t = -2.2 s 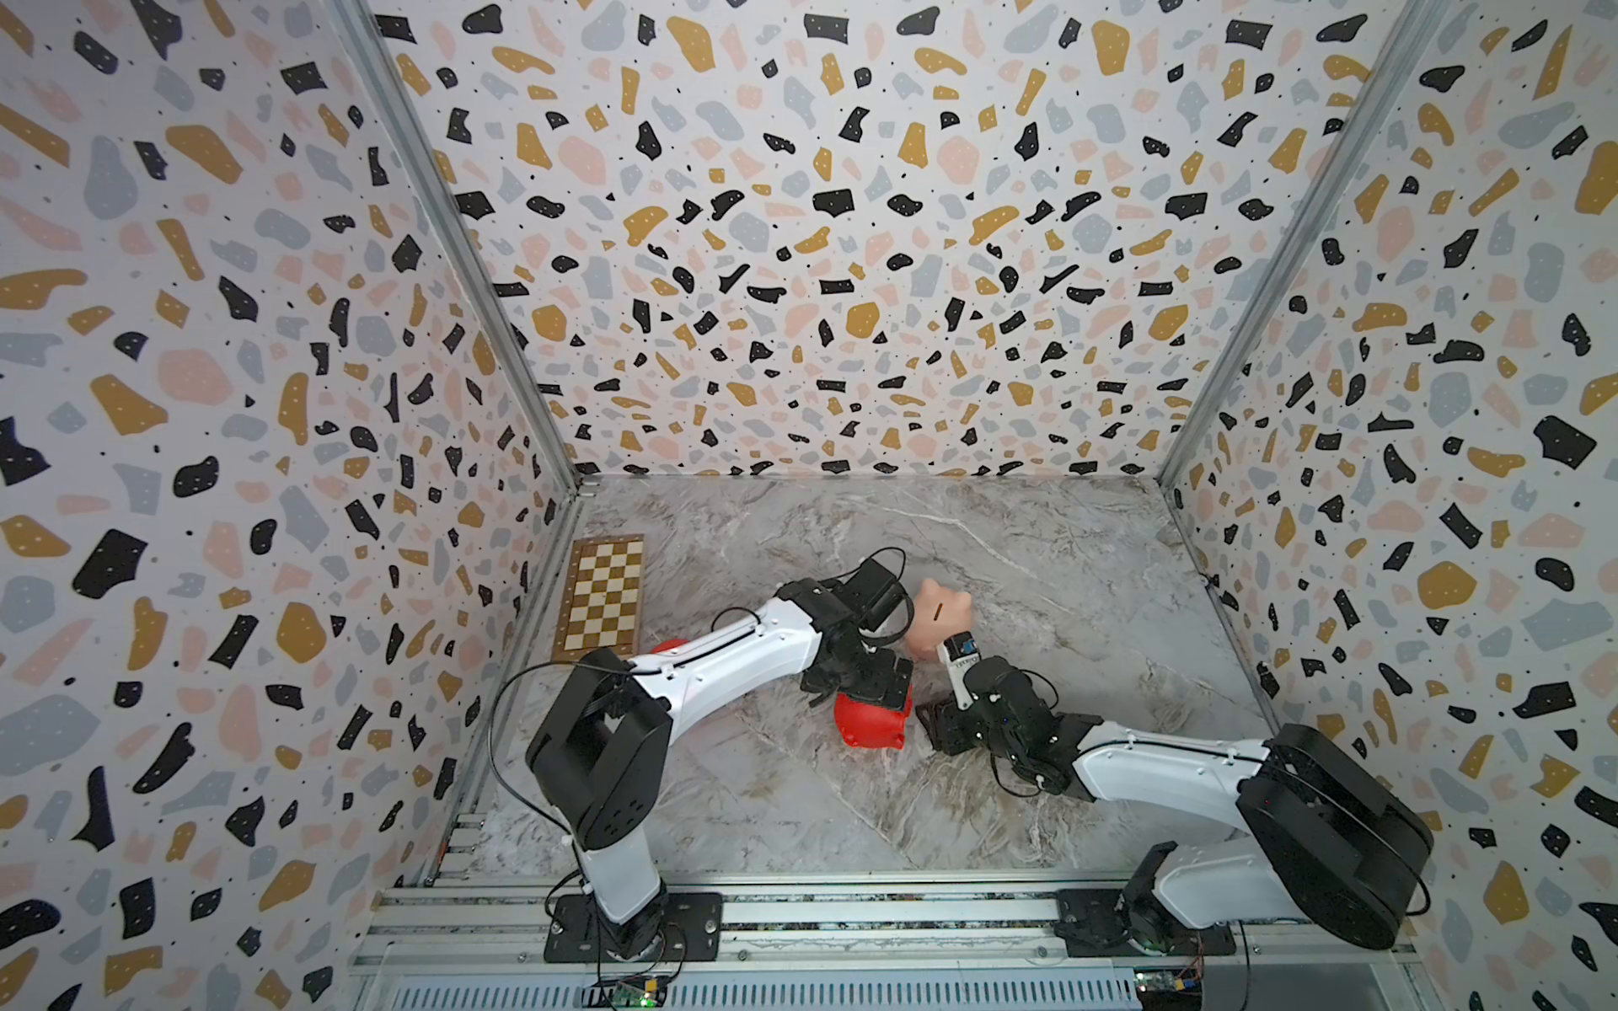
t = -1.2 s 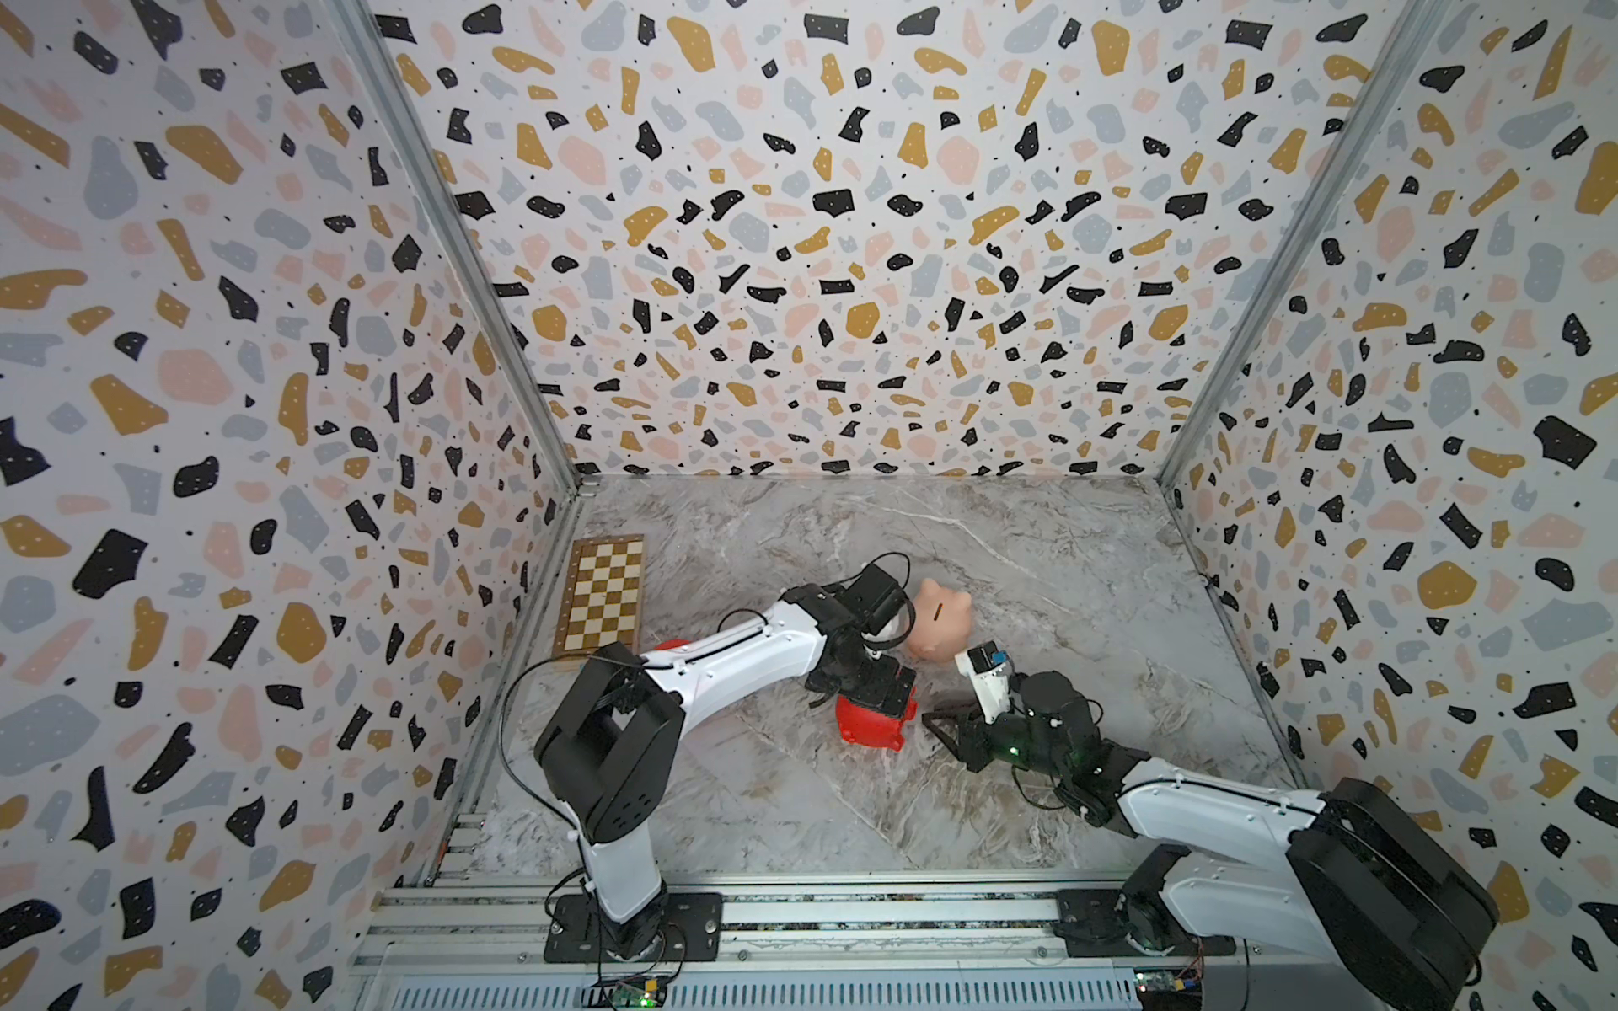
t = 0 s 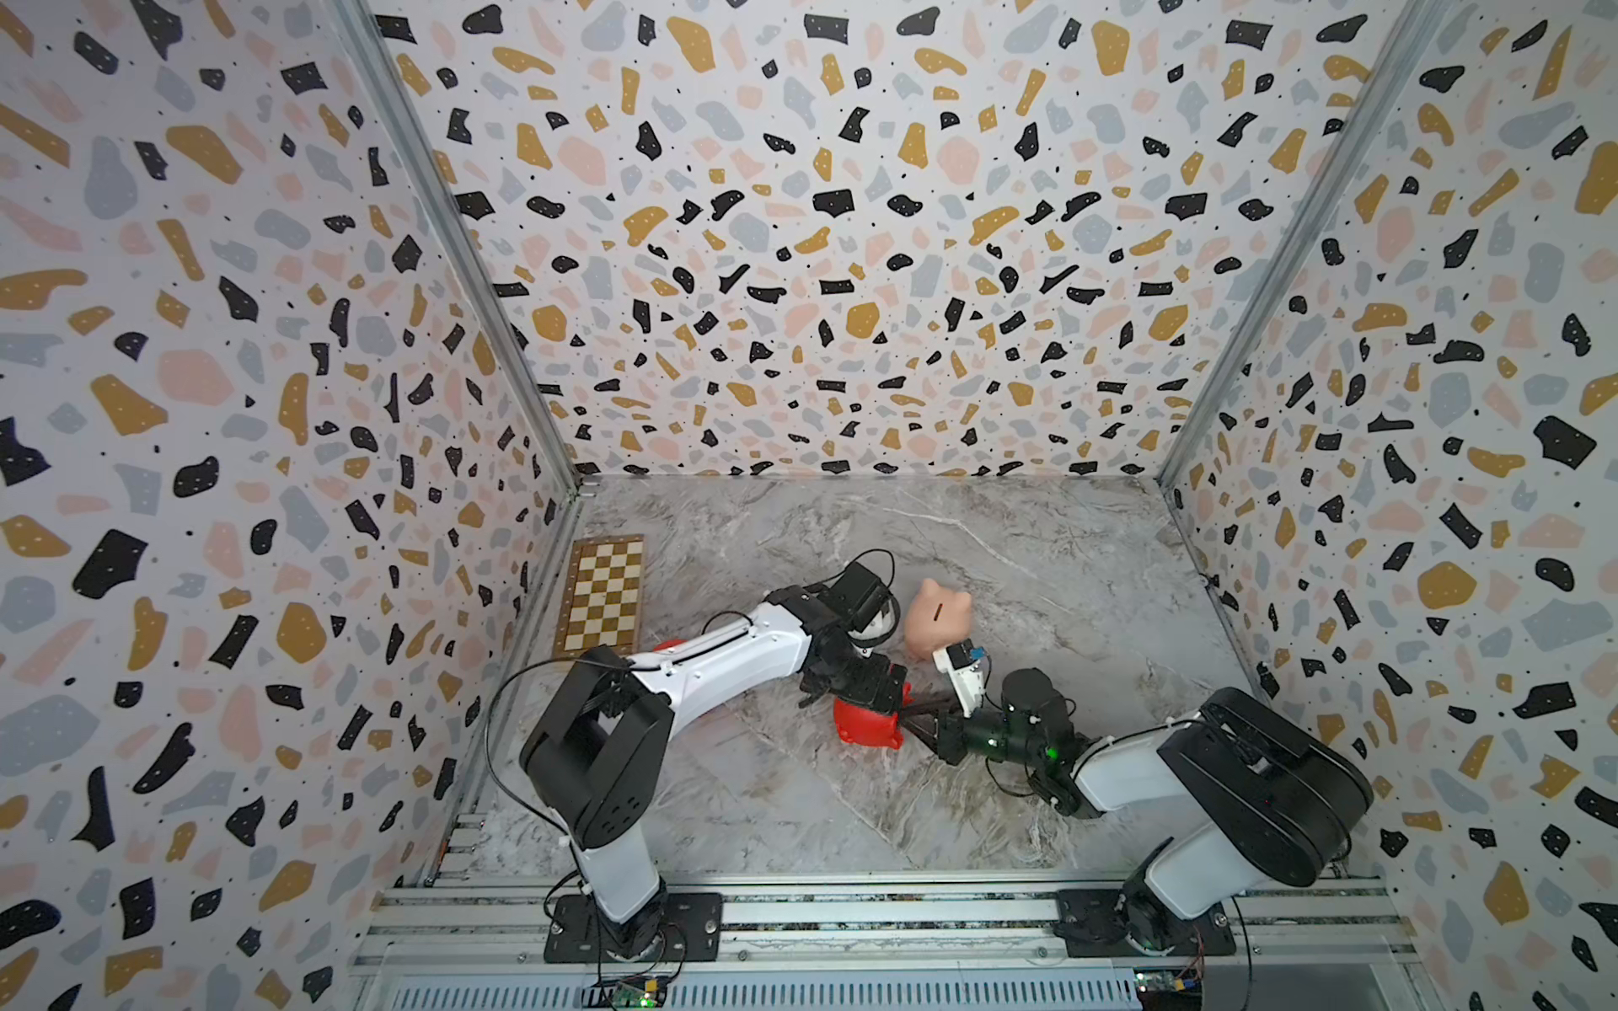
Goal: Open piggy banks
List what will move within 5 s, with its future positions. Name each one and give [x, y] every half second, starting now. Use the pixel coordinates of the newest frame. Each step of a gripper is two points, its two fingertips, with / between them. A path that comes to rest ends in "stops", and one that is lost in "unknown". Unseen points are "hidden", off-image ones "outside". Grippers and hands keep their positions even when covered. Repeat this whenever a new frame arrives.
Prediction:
robot's right gripper: [898, 715]/[902, 712] [892, 711]/[897, 708] [882, 709]/[882, 709] [880, 709]/[880, 708] [874, 718]/[874, 718] [872, 718]/[873, 718] [870, 715]/[870, 715] [869, 722]/[876, 700] [892, 695]/[905, 676] [906, 696]/[916, 693] [901, 694]/[905, 700]

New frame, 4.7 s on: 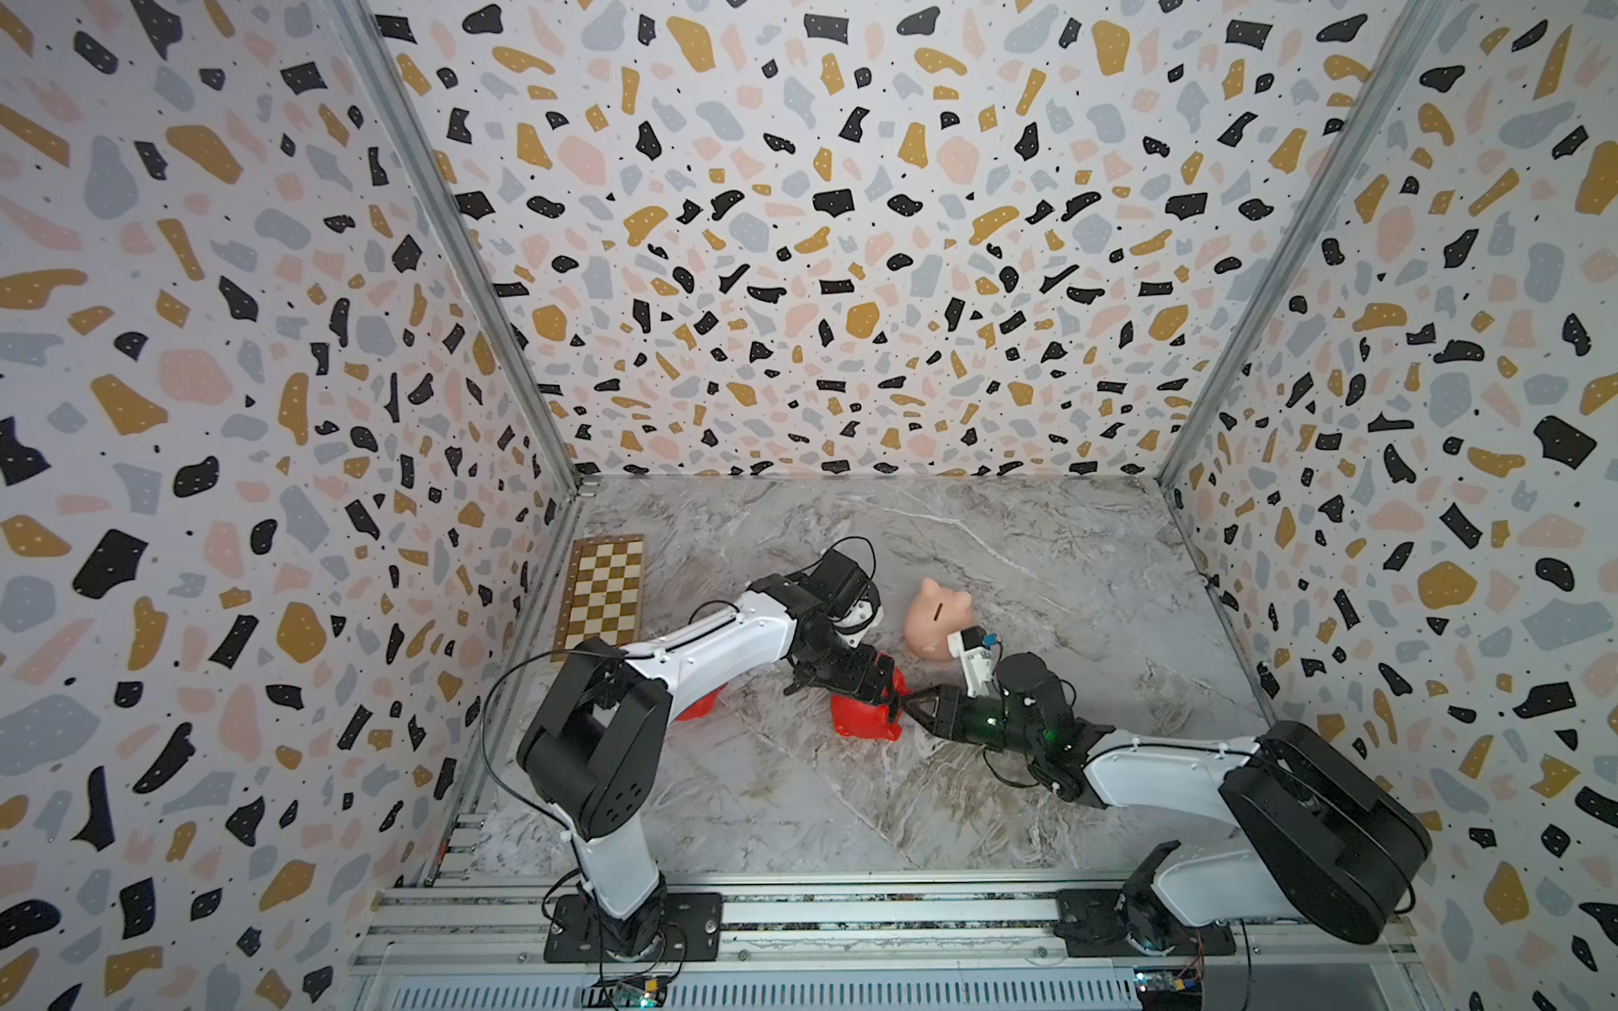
robot's right gripper: [901, 701]/[909, 703] [904, 709]/[908, 715] [896, 711]/[898, 718] [891, 701]/[893, 709] [886, 696]/[886, 704] [888, 696]/[888, 704] [880, 690]/[881, 696] [877, 684]/[877, 687] [882, 679]/[882, 680] [885, 677]/[885, 677] [911, 679]/[911, 679]

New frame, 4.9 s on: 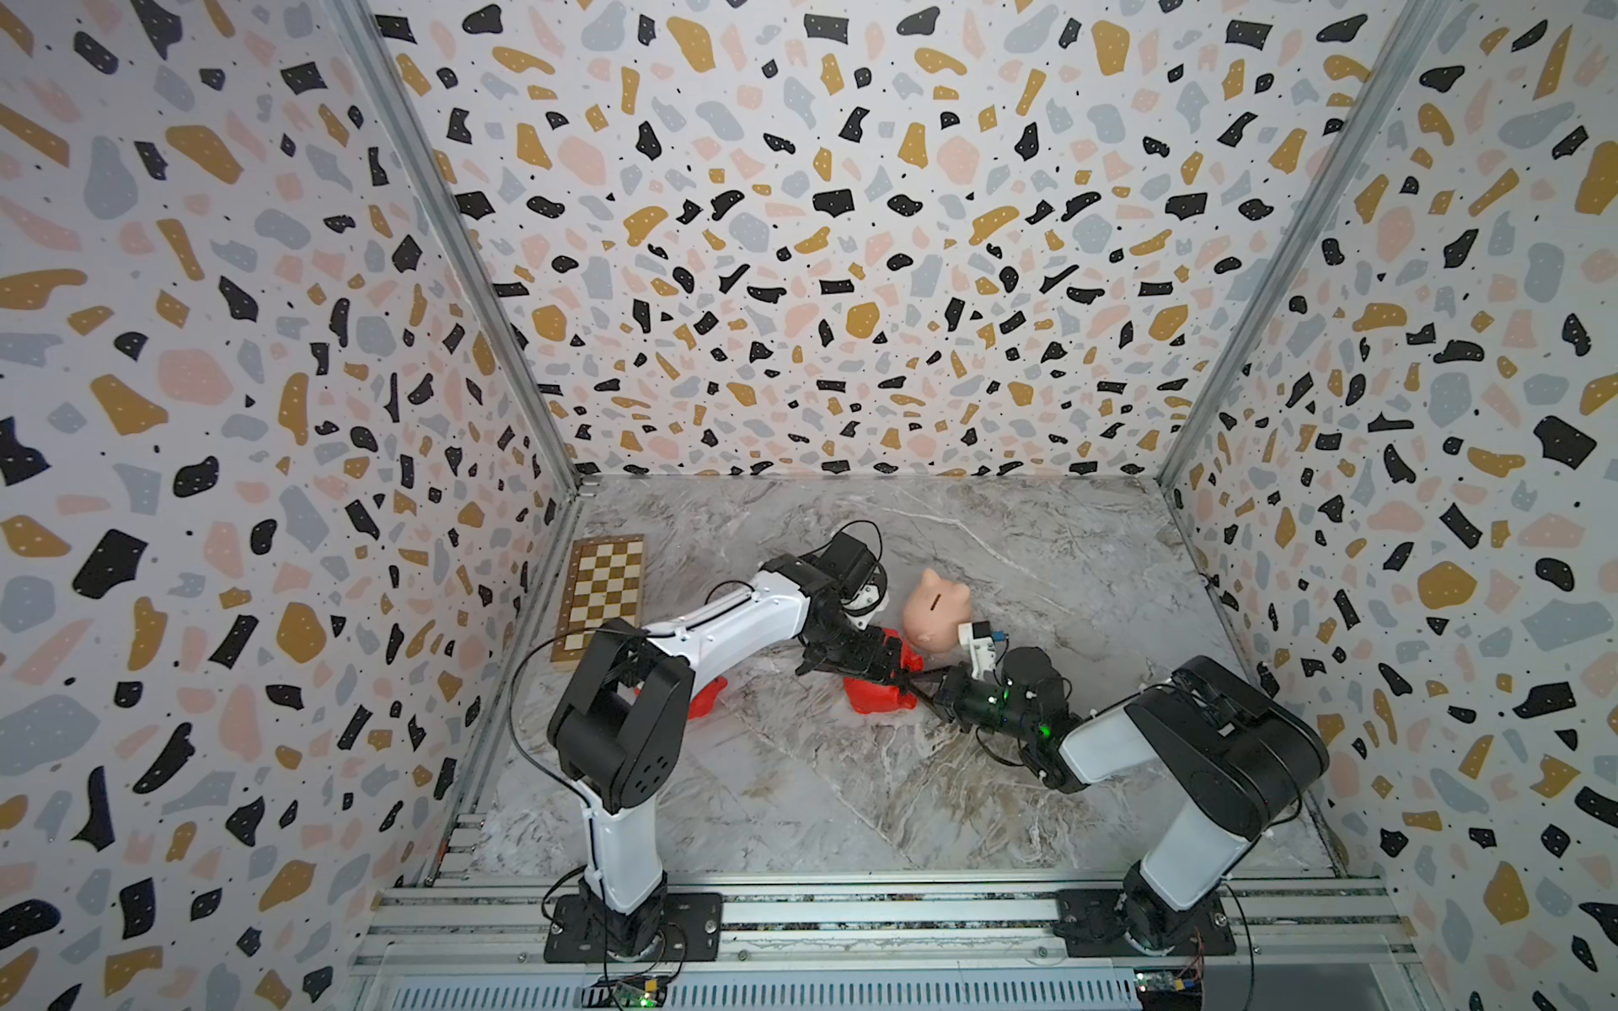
red piggy bank: [882, 677] [882, 677] [832, 647] [786, 632] [784, 632] [788, 620] stops
pink piggy bank: [935, 609] [935, 609] [935, 609] [935, 609] [935, 609] [935, 609] [935, 609] [912, 655] [898, 682] stops
black round plug: hidden [925, 690] [981, 675] [1034, 655] [1057, 672] [1057, 672] [1057, 672] hidden hidden hidden hidden
robot's left gripper: [843, 670]/[894, 681] [843, 669]/[894, 680] [794, 639]/[850, 645] [749, 610]/[811, 615] [742, 609]/[806, 611] [757, 654]/[817, 649] [761, 688]/[816, 677] [763, 687]/[817, 673] [767, 683]/[820, 668] [812, 659]/[866, 653] [878, 647]/[931, 653]
robot's right gripper: [905, 678]/[905, 678] [927, 688]/[928, 688] [983, 674]/[983, 674] [1038, 654]/[1038, 654] [1051, 664]/[1064, 670] [1010, 579]/[1047, 585] [930, 566]/[963, 561] [897, 620]/[928, 609] [905, 639]/[939, 627] [963, 638]/[1008, 635] [976, 665]/[1016, 659]

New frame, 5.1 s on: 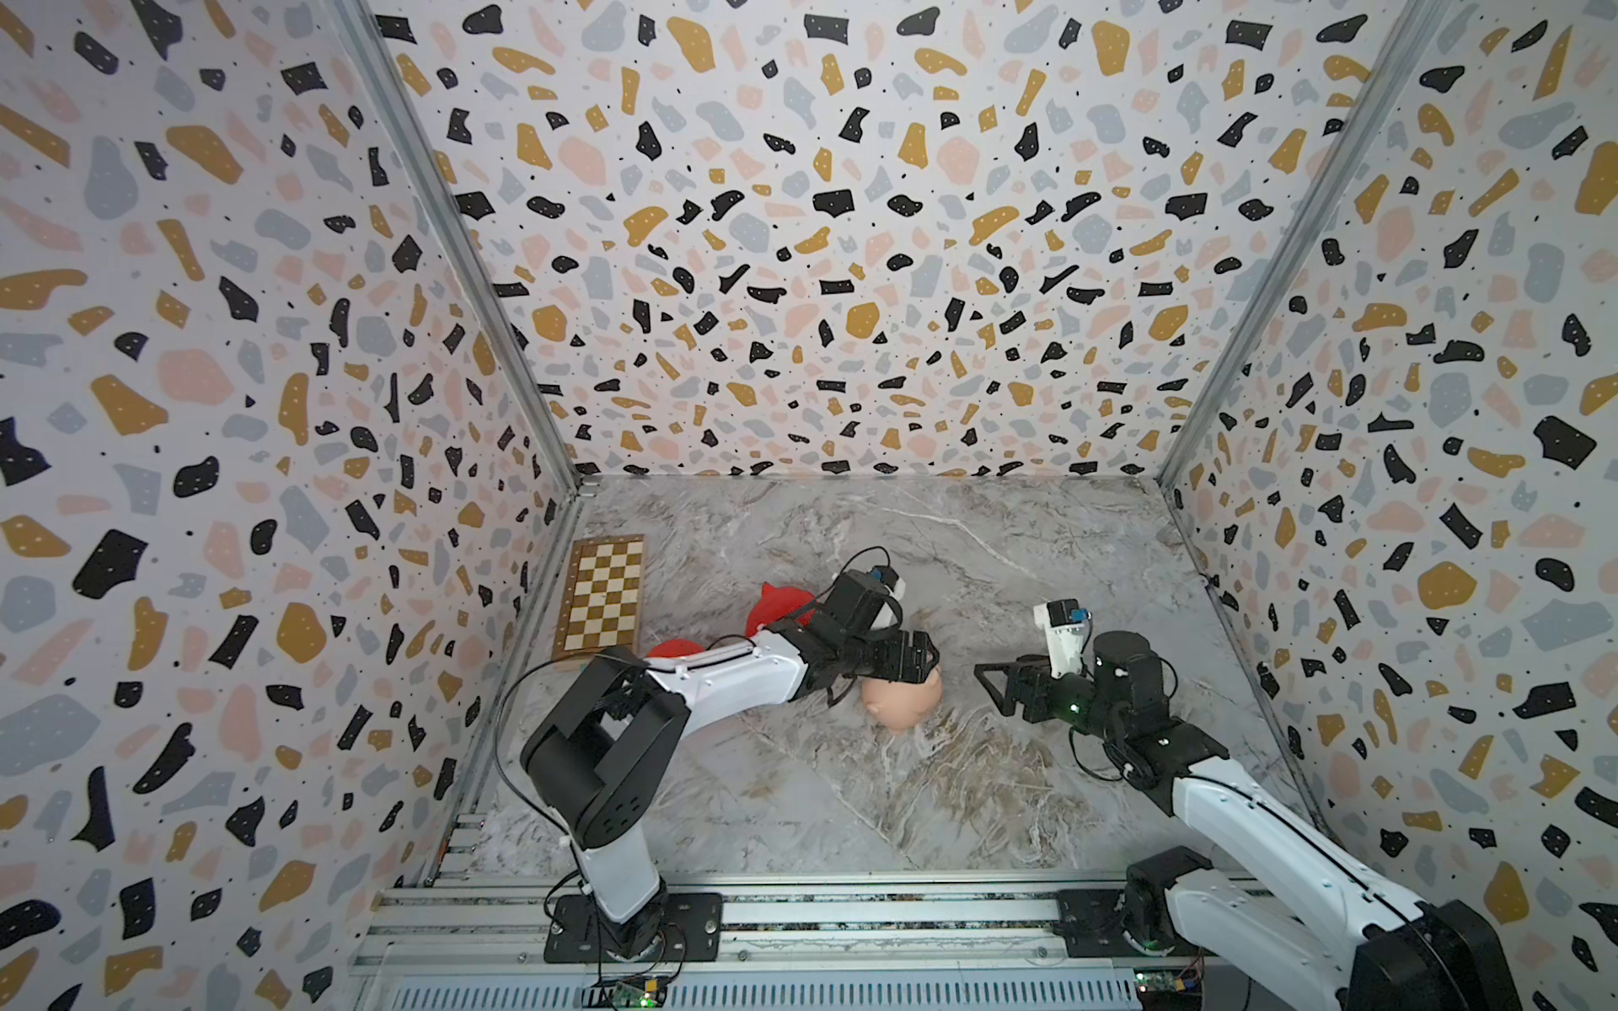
robot's left gripper: [886, 649]/[936, 655] [901, 645]/[929, 647] [886, 634]/[907, 632] [865, 628]/[884, 626] [831, 659]/[855, 655] [826, 658]/[855, 653] [827, 663]/[855, 658] [813, 670]/[848, 667] [812, 656]/[865, 666] [832, 669]/[887, 681] [842, 668]/[899, 676]
robot's right gripper: [977, 669]/[1014, 664] [973, 682]/[1000, 678] [951, 699]/[973, 692] [938, 700]/[960, 693] [928, 695]/[950, 687] [931, 691]/[953, 684] [919, 700]/[942, 694] [911, 671]/[936, 667] [916, 655]/[943, 651] [912, 667]/[937, 662] [916, 686]/[940, 681]

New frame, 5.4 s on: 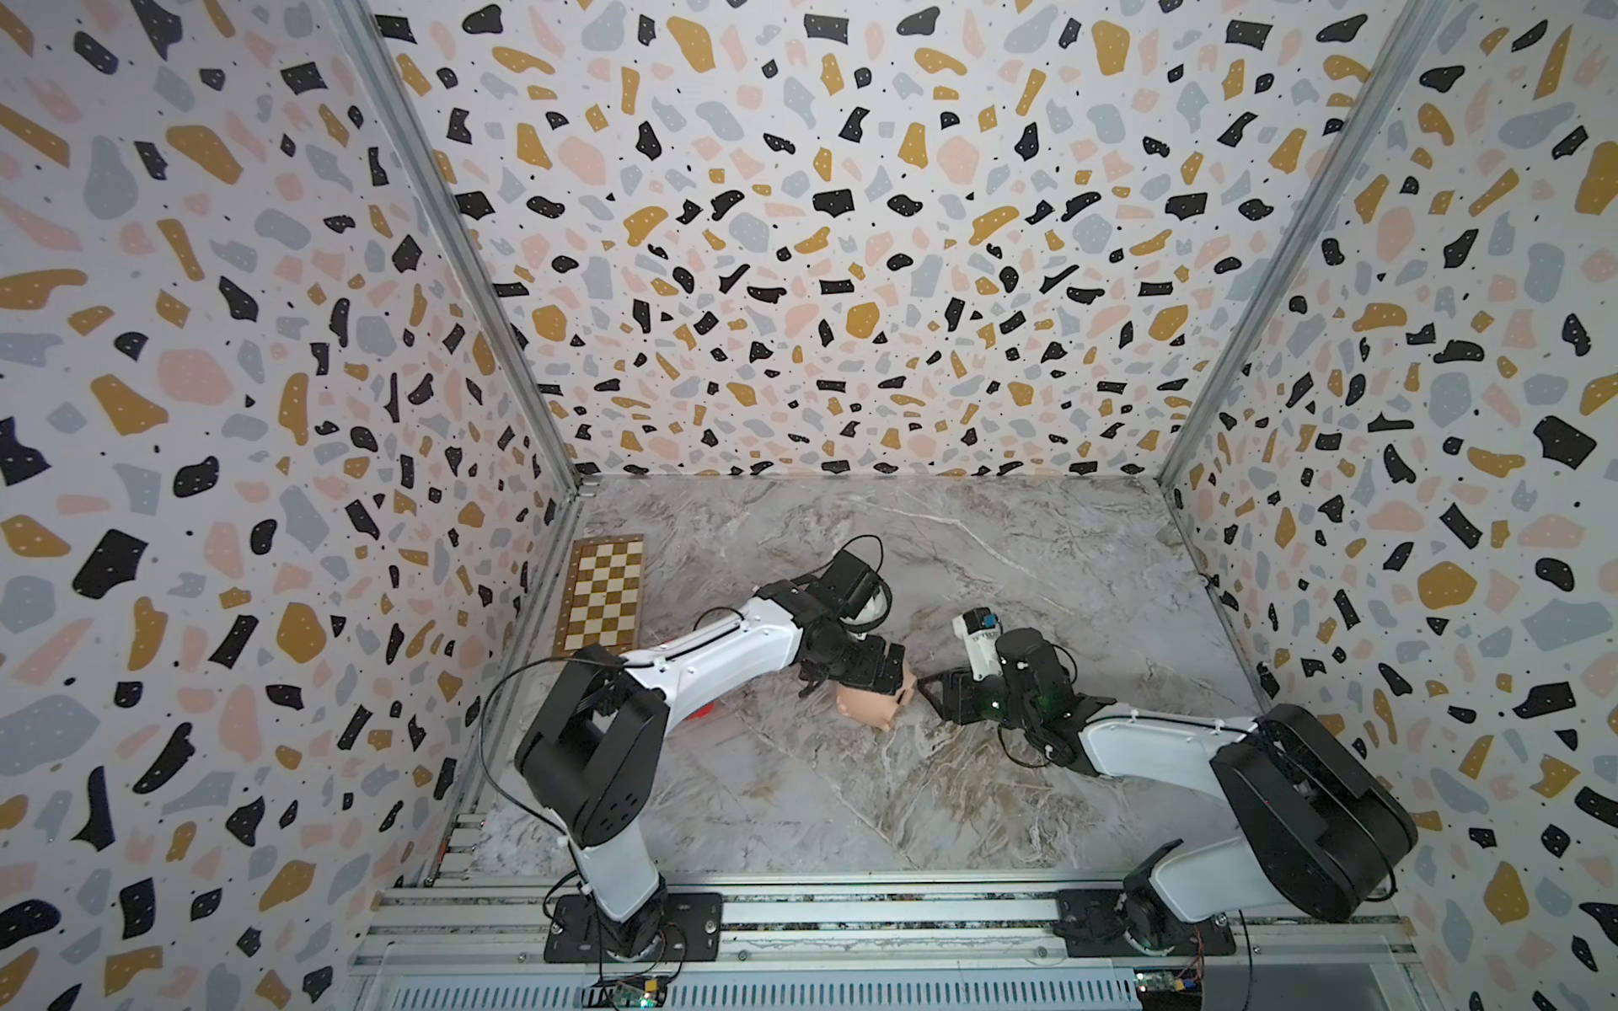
robot's right gripper: [918, 685]/[942, 681] [915, 686]/[939, 682] [913, 683]/[937, 679] [919, 684]/[942, 680] [922, 698]/[933, 695] [919, 700]/[926, 694] [907, 703]/[914, 696] [900, 696]/[906, 690] [898, 690]/[898, 689] [887, 690]/[887, 689] [880, 688]/[880, 688]

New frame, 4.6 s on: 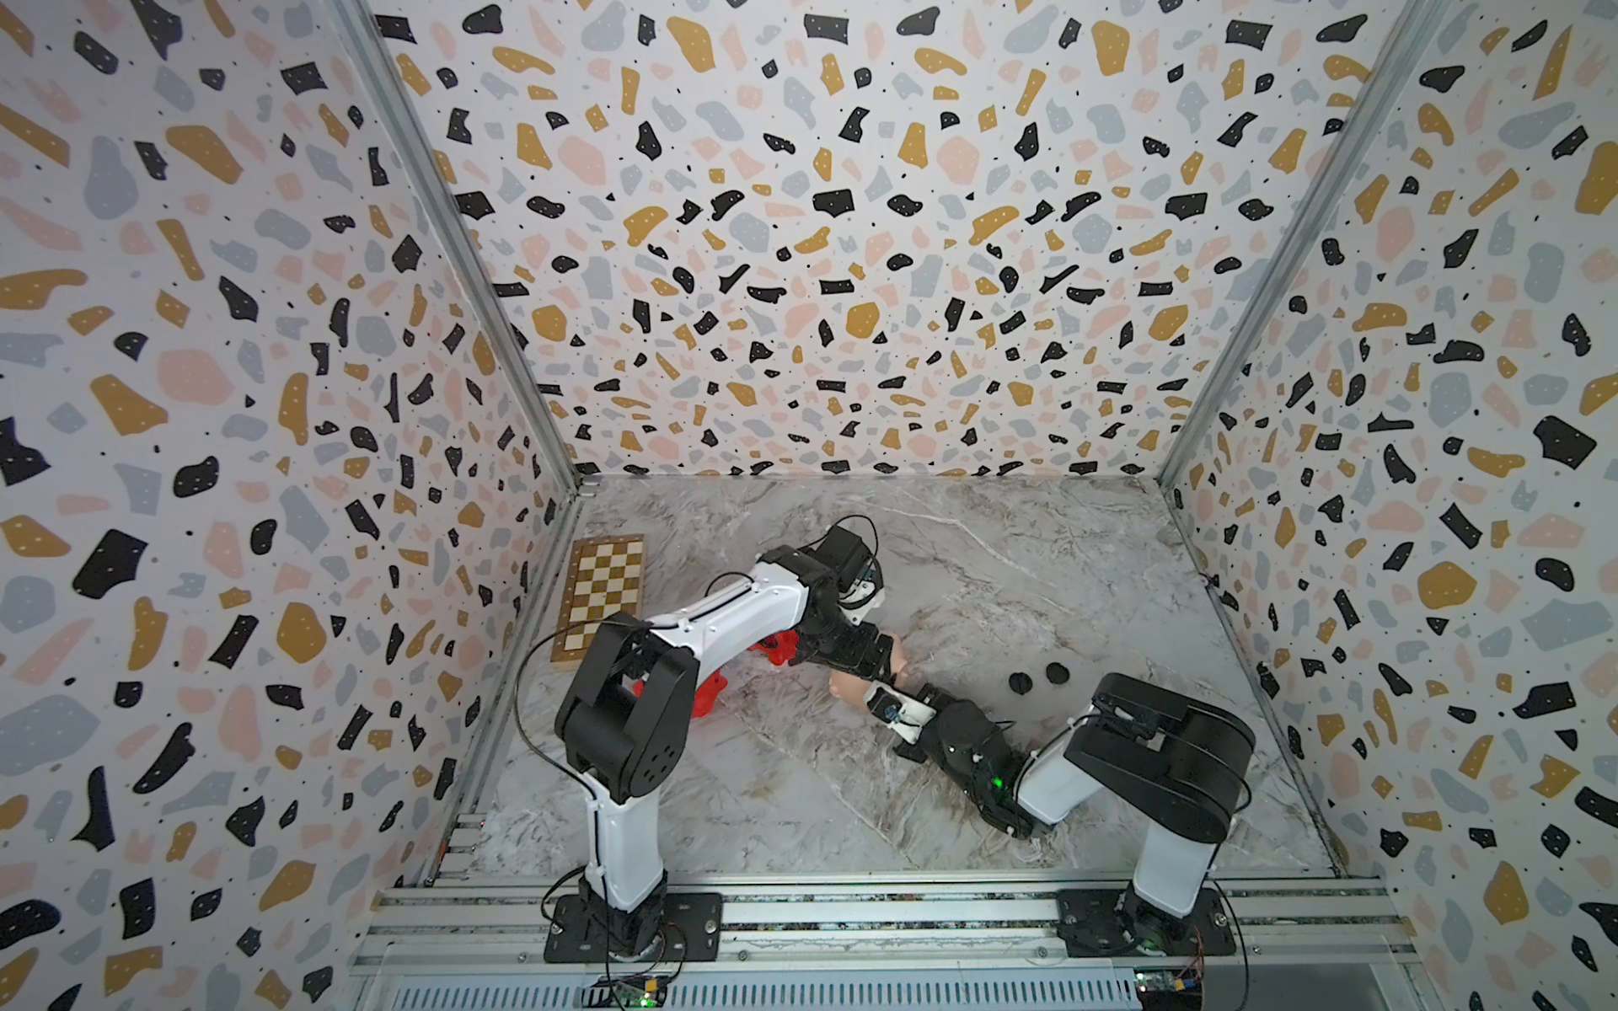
robot's right gripper: [884, 689]/[884, 689] [878, 688]/[879, 688] [876, 693]/[878, 686] [883, 704]/[890, 692] [916, 681]/[924, 675] [917, 690]/[922, 694] [907, 691]/[908, 698] [900, 687]/[899, 695] [899, 687]/[898, 696] [894, 677]/[894, 685] [892, 675]/[892, 675]

